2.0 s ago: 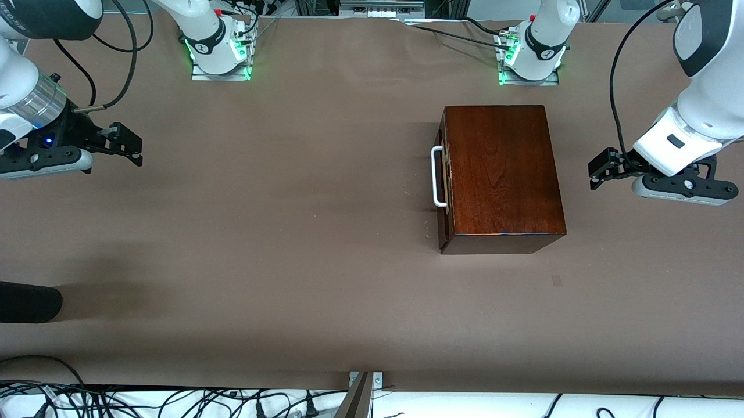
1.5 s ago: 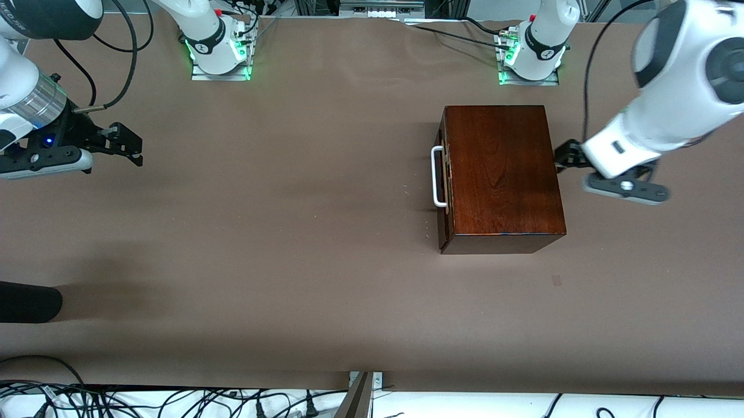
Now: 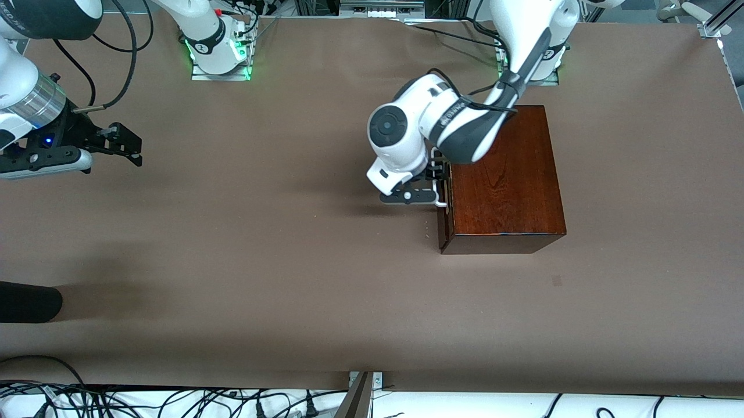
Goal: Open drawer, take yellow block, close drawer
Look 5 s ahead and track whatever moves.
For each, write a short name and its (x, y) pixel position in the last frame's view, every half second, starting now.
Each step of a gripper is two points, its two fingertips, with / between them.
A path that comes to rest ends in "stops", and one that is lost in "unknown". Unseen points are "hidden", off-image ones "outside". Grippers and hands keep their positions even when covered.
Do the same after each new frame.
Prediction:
wooden drawer with white handle: (492, 178) (492, 178) (492, 178) (486, 178) (478, 178) (474, 178) (474, 178) (474, 178) (474, 178) (471, 178) (466, 178)
robot's left gripper: (402, 179)/(436, 178) (410, 179)/(442, 177) (407, 186)/(438, 183) (400, 188)/(431, 185) (386, 186)/(417, 185) (382, 185)/(413, 184) (381, 185)/(412, 184) (381, 185)/(412, 184) (383, 185)/(414, 184) (383, 185)/(414, 184) (374, 185)/(405, 183)

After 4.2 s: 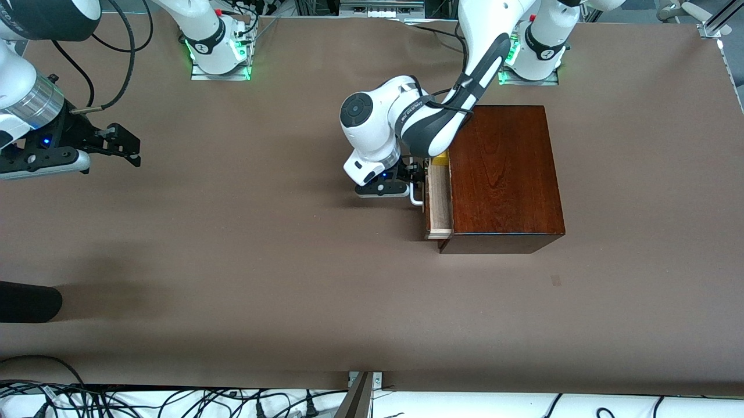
wooden drawer with white handle: (474, 178) (468, 178) (465, 178) (463, 178) (460, 178) (458, 178) (453, 178) stops
yellow block: (442, 153) (437, 152) (434, 152) (431, 152) (429, 152) (427, 152) (422, 152) stops
robot's left gripper: (383, 185)/(414, 184) (375, 185)/(407, 183) (373, 184)/(405, 183) (371, 184)/(403, 183) (366, 184)/(398, 182) (365, 183)/(396, 182) (347, 168)/(380, 166) (345, 153)/(381, 152) (426, 164)/(471, 165) (527, 170)/(577, 172) (577, 173)/(623, 173)
robot's right gripper: (90, 170)/(137, 163) (90, 170)/(137, 163) (90, 170)/(137, 163) (90, 170)/(137, 164) (90, 170)/(137, 164) (90, 170)/(137, 164) (90, 170)/(137, 164) (90, 170)/(137, 164) (101, 170)/(148, 162) (161, 171)/(204, 157) (280, 153)/(312, 130)

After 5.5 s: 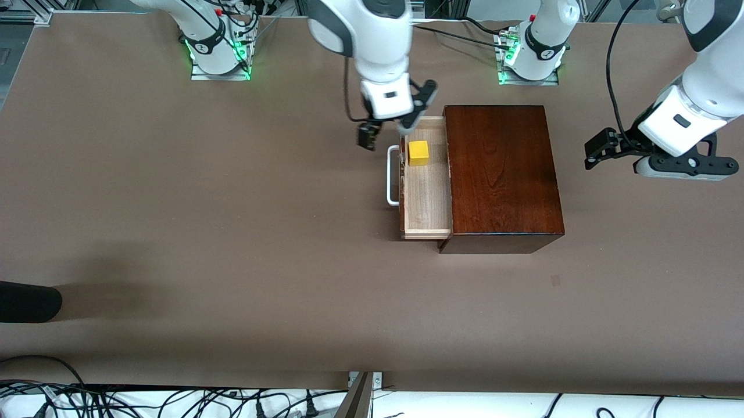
yellow block: (419, 152) (419, 152) (419, 152) (419, 152) (419, 152) (421, 151) (413, 154) (363, 178) (274, 231) (216, 231) (207, 217)
robot's left gripper: (588, 164)/(633, 167) (586, 164)/(632, 167) (584, 164)/(629, 167) (576, 163)/(622, 168) (577, 163)/(623, 168) (578, 163)/(624, 168) (578, 164)/(624, 168) (575, 161)/(621, 166) (572, 159)/(618, 164) (572, 159)/(618, 164) (565, 158)/(611, 164)
robot's right gripper: (370, 148)/(389, 121) (412, 156)/(417, 126) (415, 157)/(414, 128) (416, 163)/(413, 135) (417, 163)/(414, 136) (418, 161)/(417, 145) (417, 161)/(418, 143) (360, 184)/(368, 165) (256, 238)/(275, 219) (190, 239)/(210, 229) (195, 216)/(214, 211)

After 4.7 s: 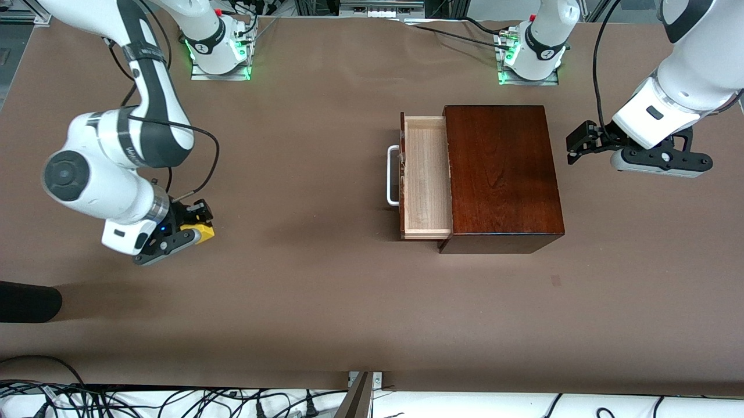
wooden drawer with white handle: (450, 178) (450, 178) (450, 178) (450, 178) (450, 178) (453, 178) (458, 178) (465, 178) (491, 178) stops
yellow block: (201, 230) (210, 212) (216, 202) stops
robot's left gripper: (571, 159)/(617, 165) (564, 157)/(610, 164) (508, 148)/(548, 169) (436, 127)/(450, 166) (377, 131)/(372, 167) (385, 152)/(376, 183) (392, 161)/(382, 191) (408, 162)/(399, 193) (437, 160)/(431, 193) (430, 153)/(430, 187) (432, 125)/(460, 151)
robot's right gripper: (188, 232)/(208, 223) (201, 212)/(219, 208) (207, 201)/(225, 199) (200, 203)/(224, 201) (151, 190)/(189, 184) (119, 162)/(163, 154) (113, 155)/(158, 146) (93, 152)/(141, 143) stops

